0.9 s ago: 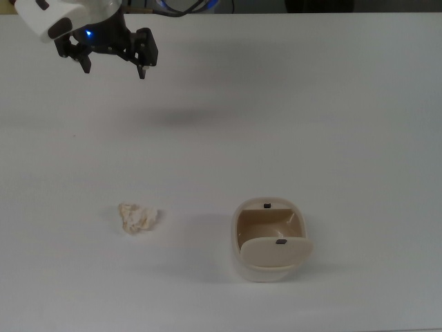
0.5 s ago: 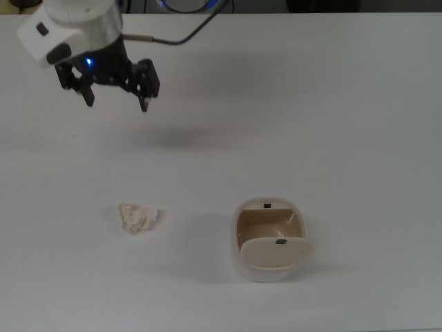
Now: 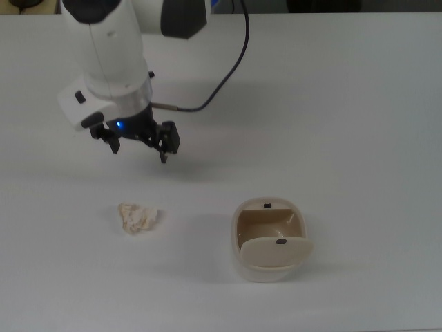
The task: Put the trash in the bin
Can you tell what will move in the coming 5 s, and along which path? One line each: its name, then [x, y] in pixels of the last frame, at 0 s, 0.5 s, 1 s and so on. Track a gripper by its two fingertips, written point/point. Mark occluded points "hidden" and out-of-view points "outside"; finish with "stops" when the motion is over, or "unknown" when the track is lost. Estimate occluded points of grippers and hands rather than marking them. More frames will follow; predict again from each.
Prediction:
crumpled white tissue: [137, 218] [137, 218] [137, 218] [142, 220] [141, 220] [139, 224] [153, 221] [202, 210] [250, 205] hidden hidden
gripper: [120, 151]/[164, 160] [114, 177]/[157, 186] [114, 195]/[157, 202] [123, 206]/[164, 214] [123, 210]/[162, 217] [132, 217]/[151, 221] [135, 220]/[142, 222] [198, 203]/[206, 205] [255, 196]/[266, 197] [240, 190]/[280, 197] [220, 148]/[266, 157]

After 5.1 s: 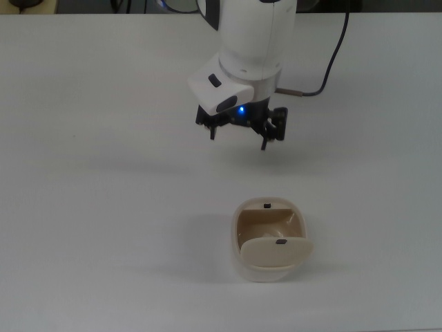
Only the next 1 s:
gripper: [216, 135]/[262, 145] [184, 109]/[231, 116] [166, 103]/[213, 111]

